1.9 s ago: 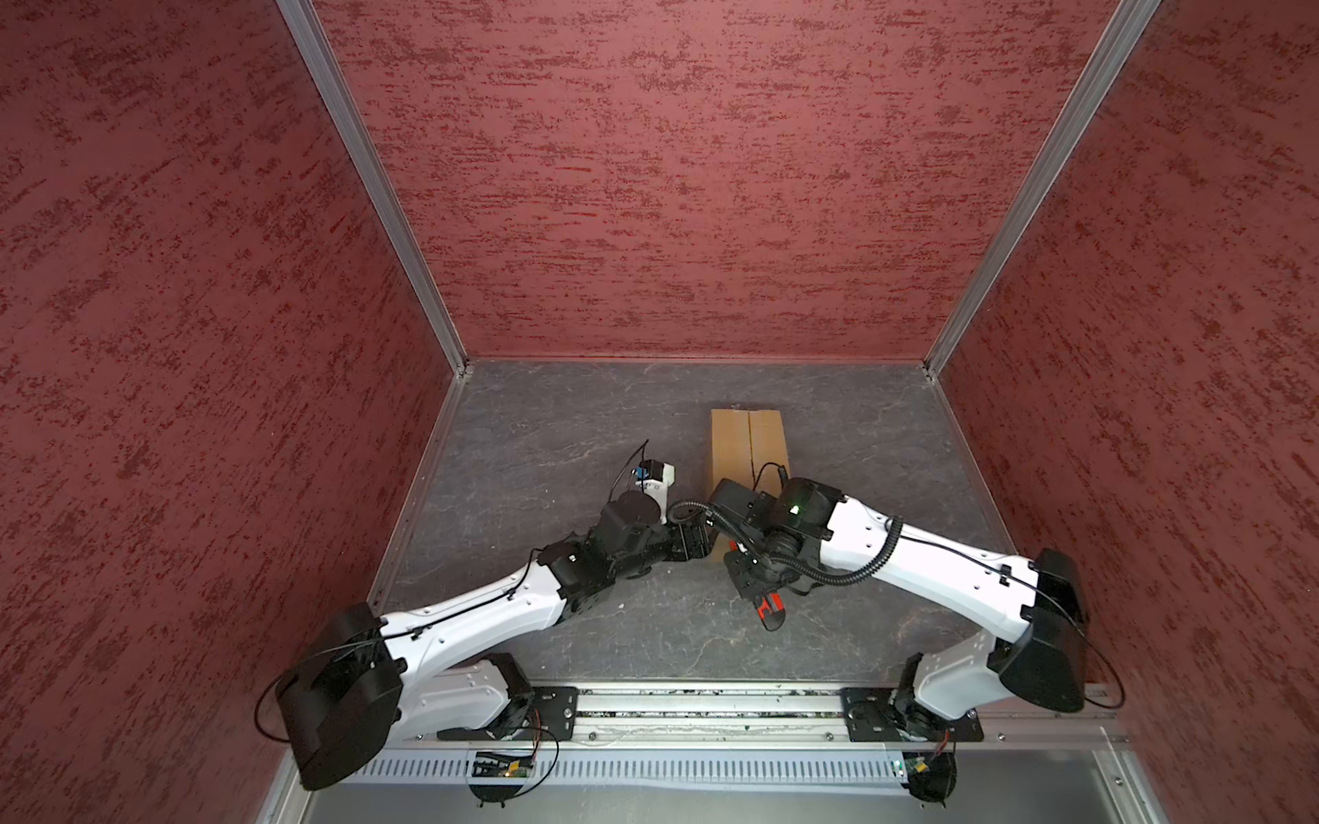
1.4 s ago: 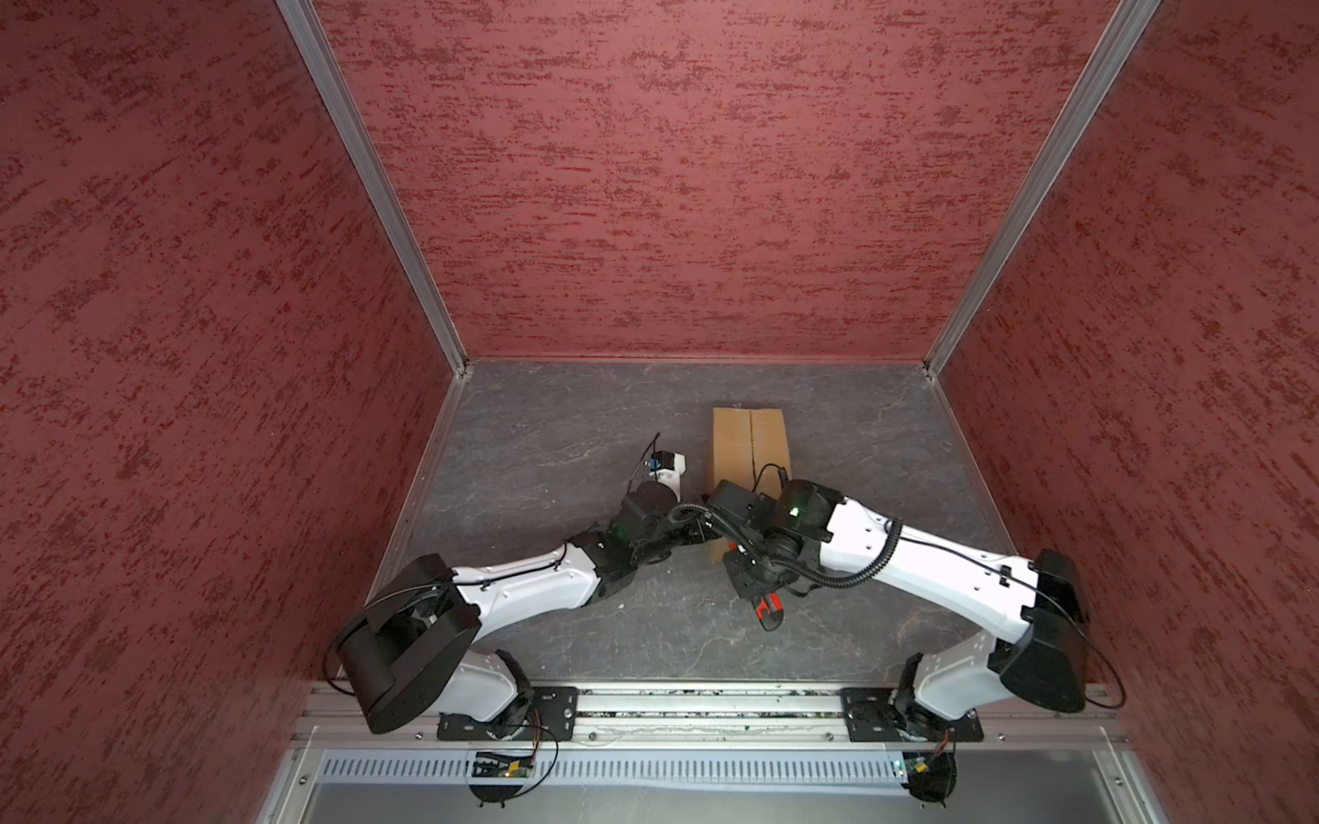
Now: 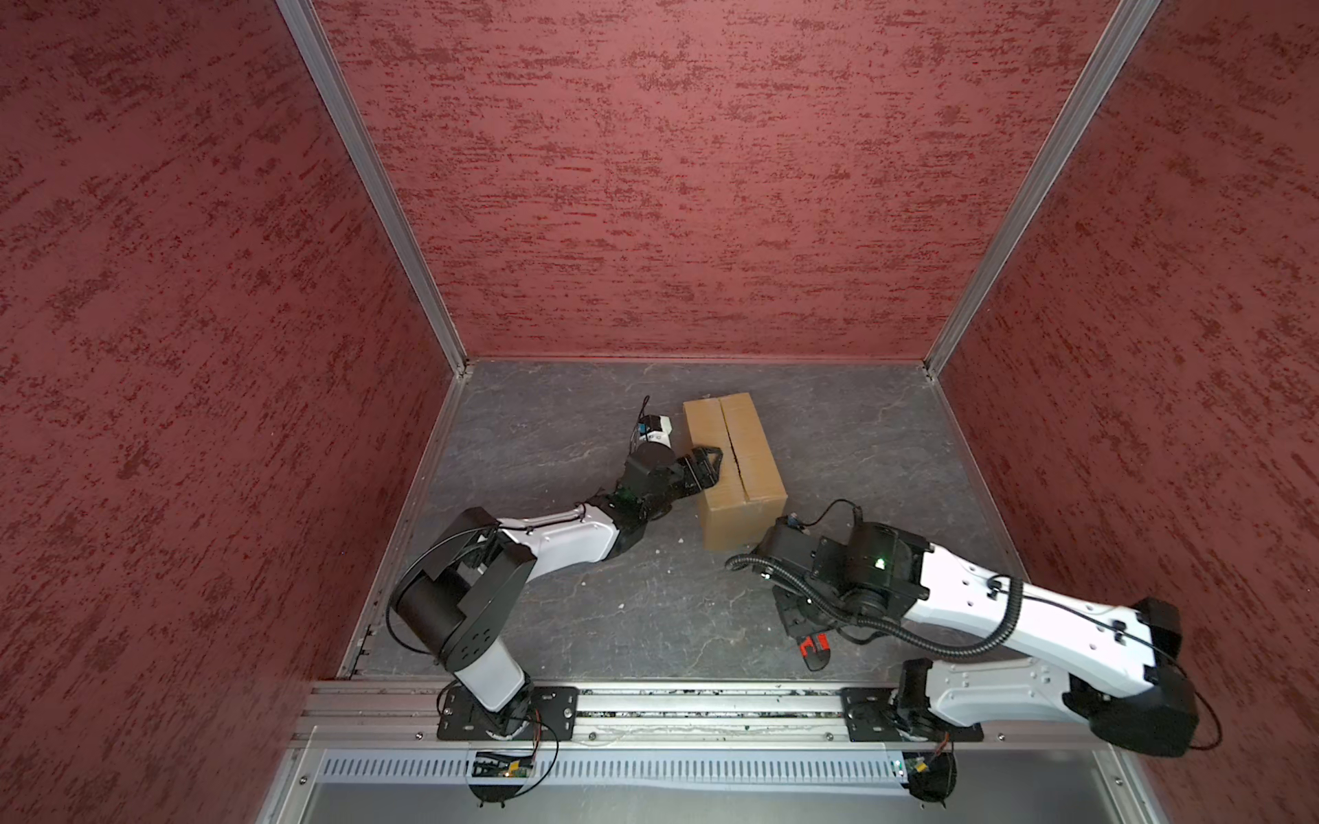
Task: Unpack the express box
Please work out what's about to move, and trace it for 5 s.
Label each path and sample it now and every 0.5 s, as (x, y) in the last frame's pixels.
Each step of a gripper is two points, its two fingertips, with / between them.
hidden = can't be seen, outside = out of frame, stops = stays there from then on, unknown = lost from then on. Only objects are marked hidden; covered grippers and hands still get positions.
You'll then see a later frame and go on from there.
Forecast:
red and black utility knife: (800, 624) (833, 536) (822, 528) (812, 521) stops
robot's left gripper: (685, 465)/(719, 453) (656, 463)/(698, 454) (625, 477)/(669, 466) (614, 484)/(658, 471) (614, 486)/(657, 473) (612, 488)/(655, 474) (614, 482)/(656, 466) (639, 459)/(678, 444) (648, 431)/(686, 417) (583, 408)/(624, 390) (579, 475)/(628, 461)
robot's right gripper: (785, 616)/(806, 610) (820, 536)/(841, 537) (808, 521)/(826, 521) (803, 523)/(820, 523) (803, 527)/(821, 527) (802, 526)/(824, 526) (803, 499)/(828, 500) (767, 497)/(789, 497) (707, 530)/(728, 528) (772, 496)/(797, 498) (802, 410)/(825, 413)

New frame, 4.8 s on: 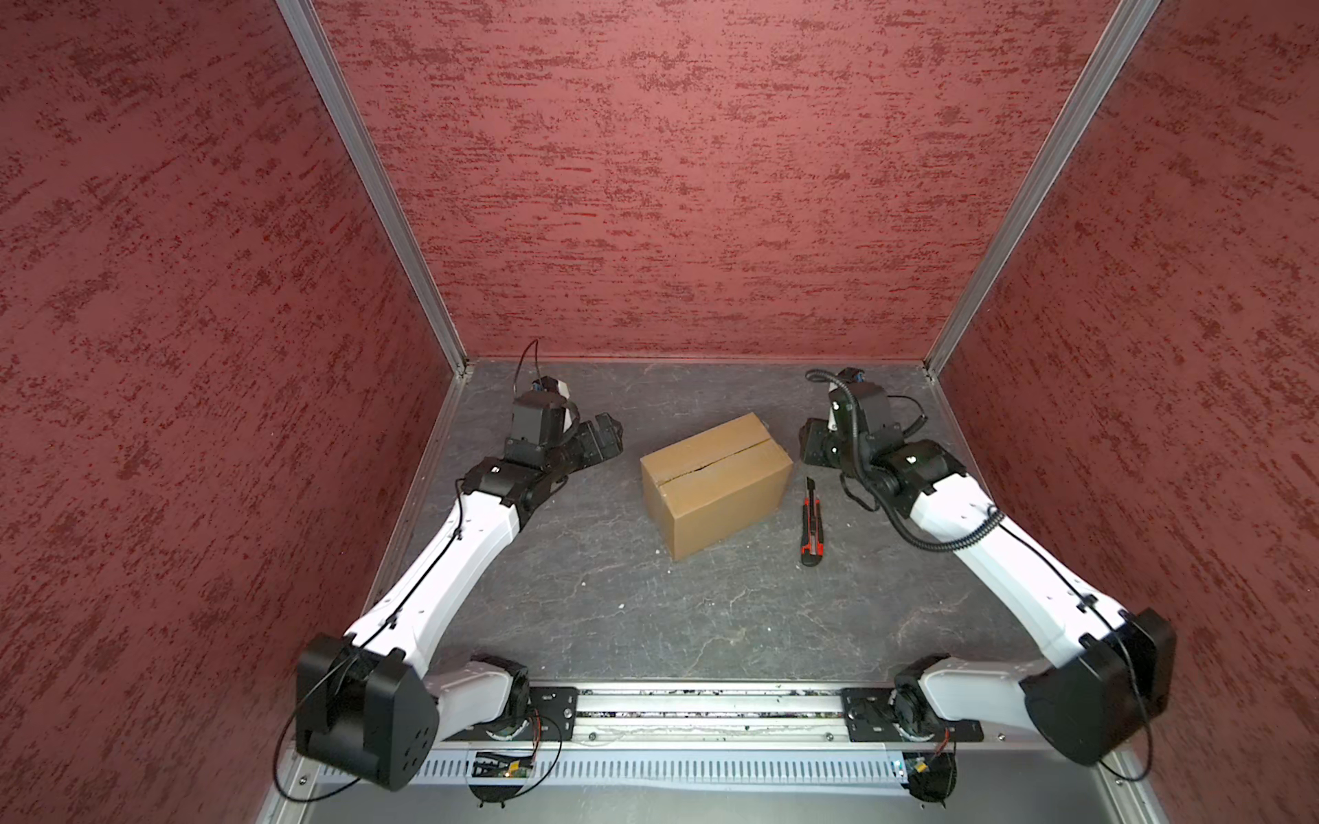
brown cardboard box: (715, 484) (715, 486) (715, 487) (713, 488) (701, 484) (696, 492) (692, 501) stops
robot's left gripper: (575, 444)/(620, 427) (588, 516)/(636, 502) (601, 514)/(648, 499) (601, 499)/(646, 483) (595, 456)/(636, 438) (596, 407)/(636, 390) (577, 461)/(620, 444) (600, 506)/(645, 492) (607, 506)/(652, 494) (597, 513)/(642, 499) (592, 508)/(638, 494)
robot's right gripper: (802, 432)/(826, 436) (774, 408)/(792, 409) (742, 405)/(757, 403) (750, 425)/(765, 422) (761, 454)/(776, 451) (752, 504)/(769, 501) (756, 481)/(776, 481) (735, 491)/(754, 490) (746, 502)/(767, 503) (786, 524)/(818, 529) (808, 534)/(840, 540)

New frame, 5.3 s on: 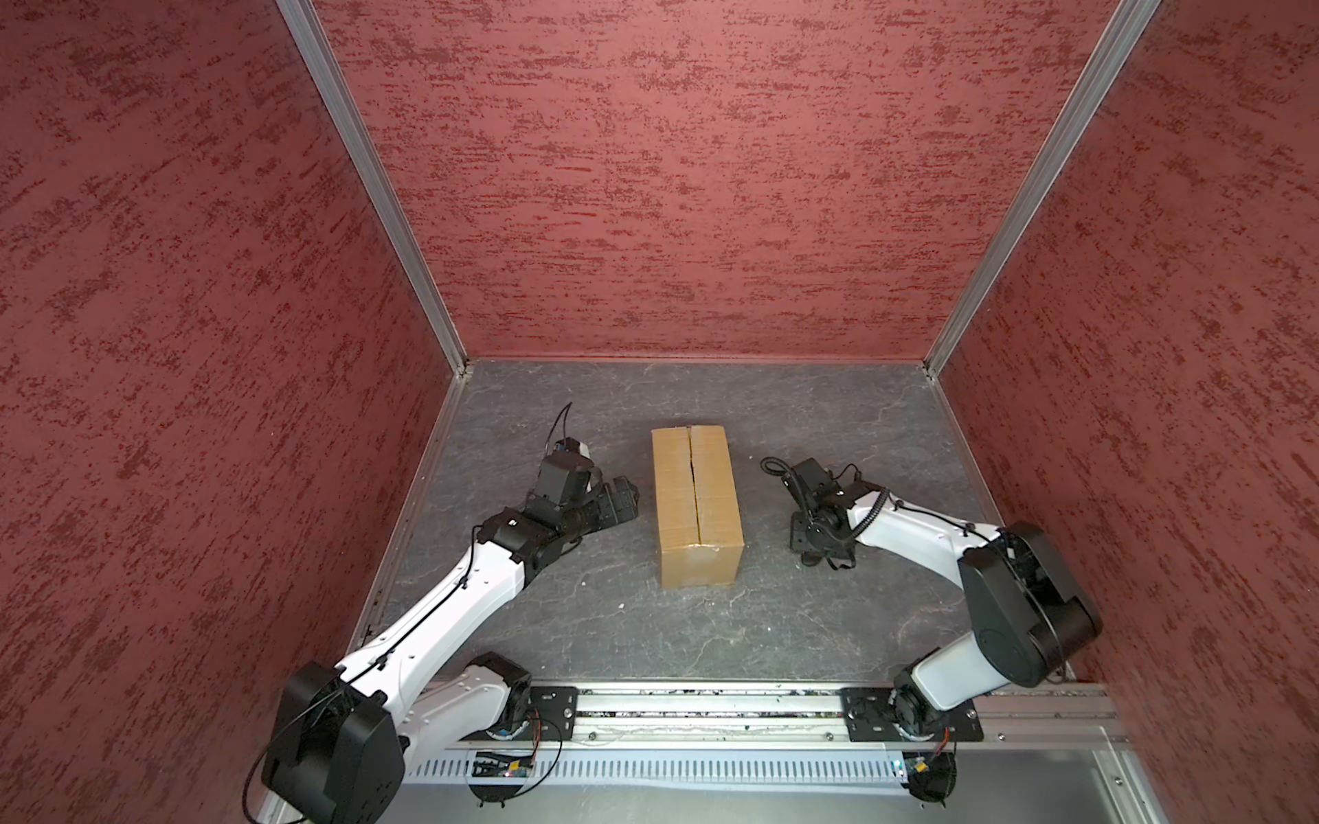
red and black utility knife: (812, 523) (812, 523) (805, 484) (790, 462) (771, 458) (765, 458) (761, 457) (757, 455) stops
robot's left gripper: (590, 507)/(636, 493) (590, 496)/(636, 481) (641, 474)/(685, 466) (710, 468)/(754, 466) (736, 461)/(772, 457) (754, 452)/(774, 449) (767, 446)/(773, 444) (765, 448)/(770, 446) (761, 448)/(765, 446) stops
robot's right gripper: (800, 542)/(830, 545) (801, 542)/(820, 544) (803, 508)/(823, 510) (781, 497)/(801, 496) (766, 496)/(787, 493) (758, 494)/(778, 491) (755, 493)/(775, 490) (754, 491)/(774, 489) (748, 476)/(774, 474) (743, 473)/(766, 470) (739, 475)/(759, 471)

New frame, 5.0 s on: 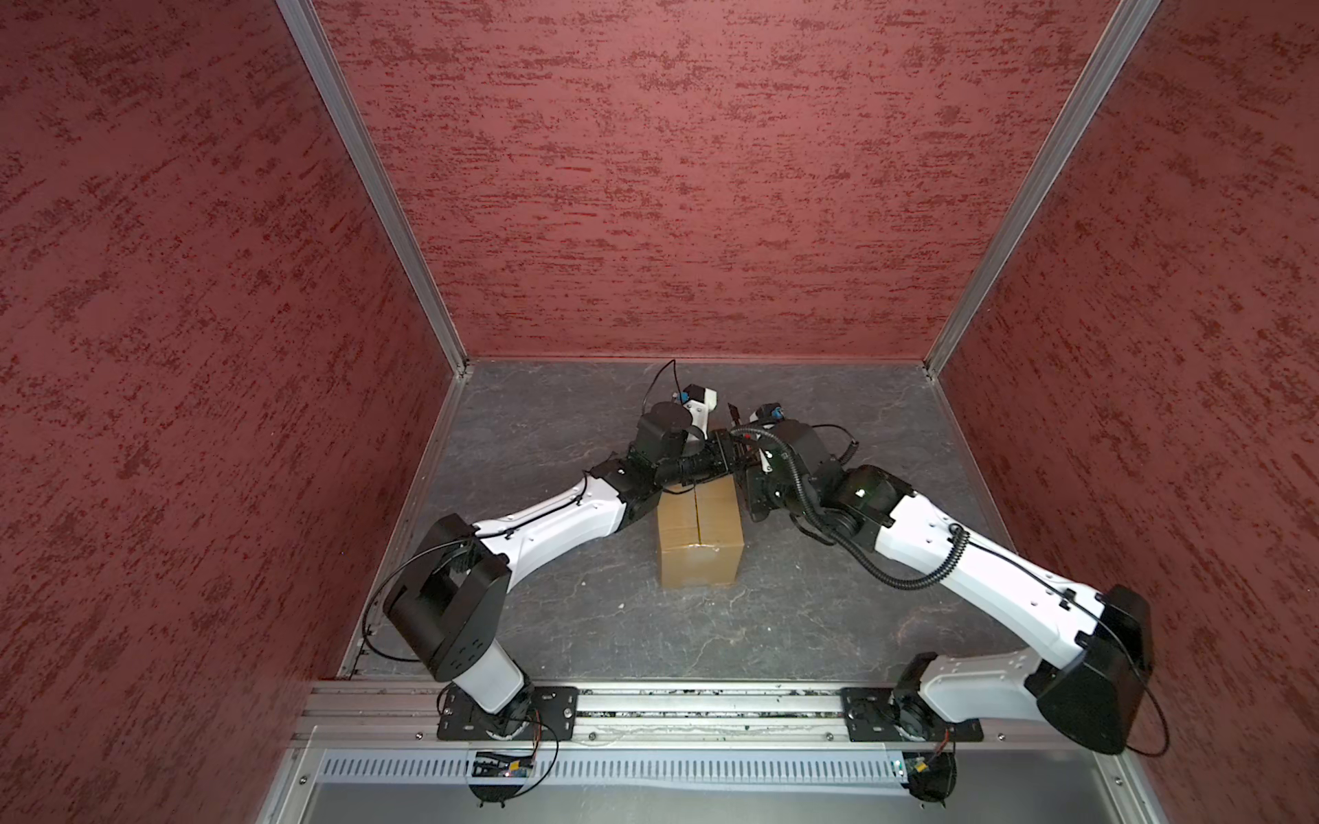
red and black utility knife: (750, 453) (760, 451) (766, 456) (751, 451) (753, 437) (782, 496) (796, 570) (795, 618) (787, 620) stops
robot's left gripper: (754, 449)/(758, 447) (732, 447)/(748, 442) (633, 470)/(640, 466) (649, 532)/(655, 530) (669, 552)/(675, 551) (629, 529)/(645, 522) (598, 474)/(634, 450) (610, 453)/(645, 432) (615, 447)/(650, 427) (621, 447)/(655, 428) (627, 450)/(662, 432)
robot's right gripper: (739, 475)/(759, 471) (746, 471)/(766, 469) (775, 462)/(794, 463) (743, 457)/(761, 457) (732, 441)/(750, 440) (788, 478)/(809, 477) (788, 585)/(811, 580) (785, 614)/(808, 609) (779, 623)/(802, 618) (767, 619)/(791, 614) (764, 617)/(787, 612)

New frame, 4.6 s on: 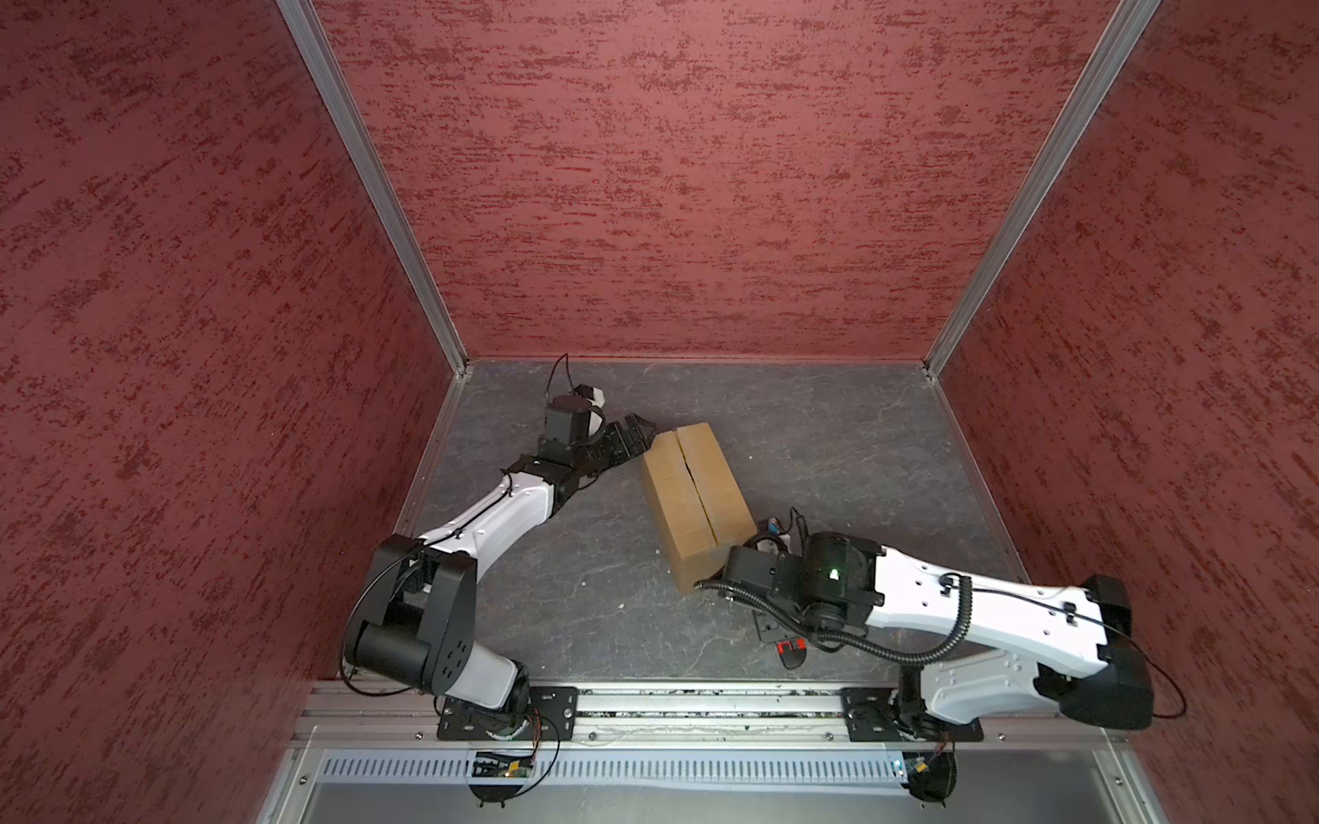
red and black utility knife: (779, 622) (777, 620) (777, 620) (776, 620) (766, 617) (758, 613) (756, 612) (756, 612) (754, 611) (749, 610) (740, 609)
robot's left gripper: (621, 447)/(655, 428) (628, 451)/(663, 433) (635, 454)/(670, 437) (641, 456)/(676, 440) (646, 459)/(681, 443) (655, 464)/(690, 449) (631, 452)/(665, 436) (621, 506)/(635, 500) (650, 530)/(664, 527) (656, 534)/(670, 531) (663, 539)/(678, 536)
robot's right gripper: (766, 619)/(790, 613) (764, 617)/(788, 612) (765, 616)/(788, 611) (765, 616)/(789, 610) (757, 613)/(780, 607) (747, 610)/(770, 603) (748, 609)/(770, 602) (748, 609)/(770, 601) stops

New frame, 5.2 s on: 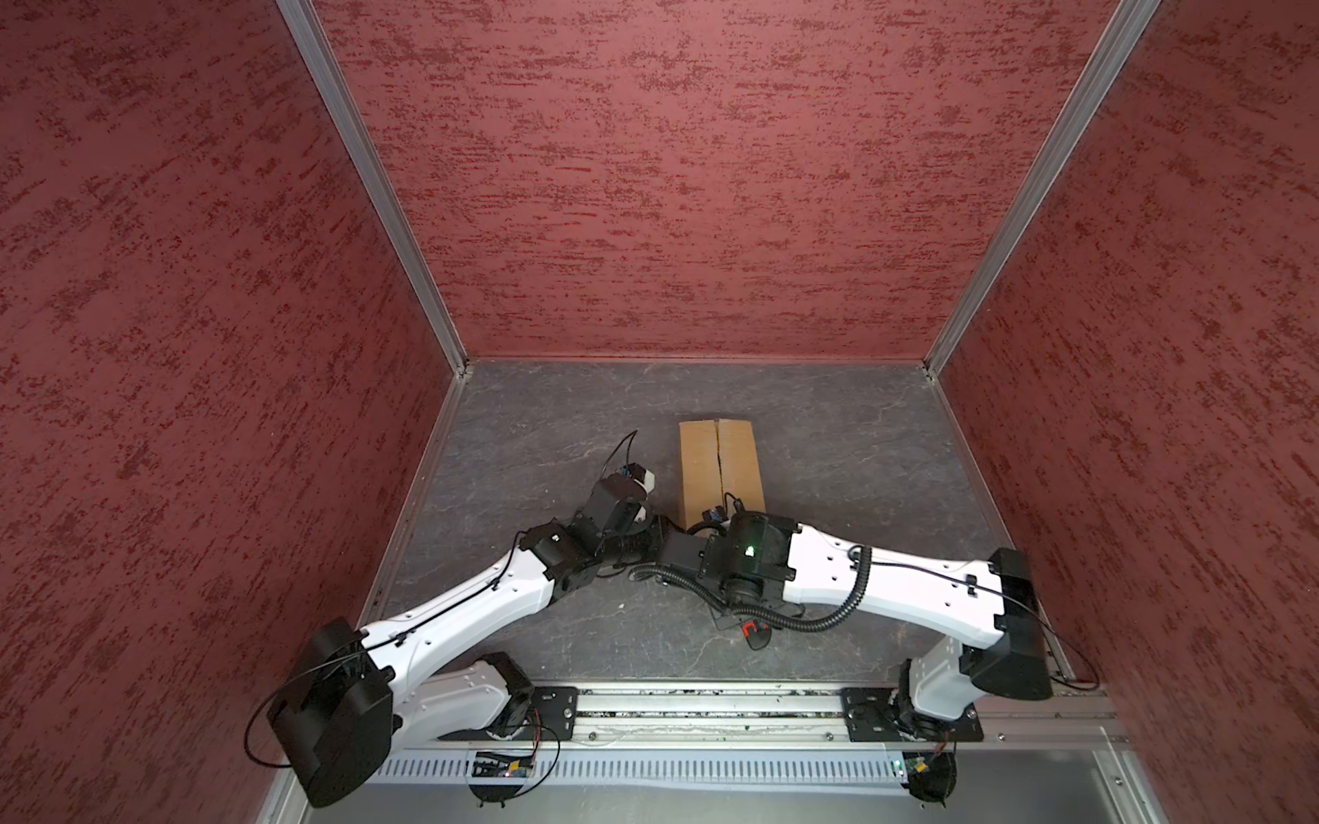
red and black utility knife: (736, 608) (734, 606) (741, 614) (766, 631) (807, 625) (829, 543) (832, 518) (830, 505) (824, 497) stops
robot's left gripper: (670, 538)/(684, 536) (675, 537)/(690, 535) (671, 524)/(686, 521) (663, 513)/(678, 510) (652, 502)/(668, 498) (654, 497)/(673, 492) (663, 474)/(695, 469) (673, 443)/(716, 440) (670, 436)/(712, 431) (656, 421)/(696, 413) (650, 418)/(689, 410)
robot's right gripper: (733, 603)/(754, 593) (727, 601)/(749, 591) (732, 611)/(754, 601) (754, 626)/(776, 616) (801, 615)/(825, 610) (823, 539)/(846, 540) (826, 517)/(847, 519) (826, 512)/(845, 514) (813, 501)/(831, 501) stops

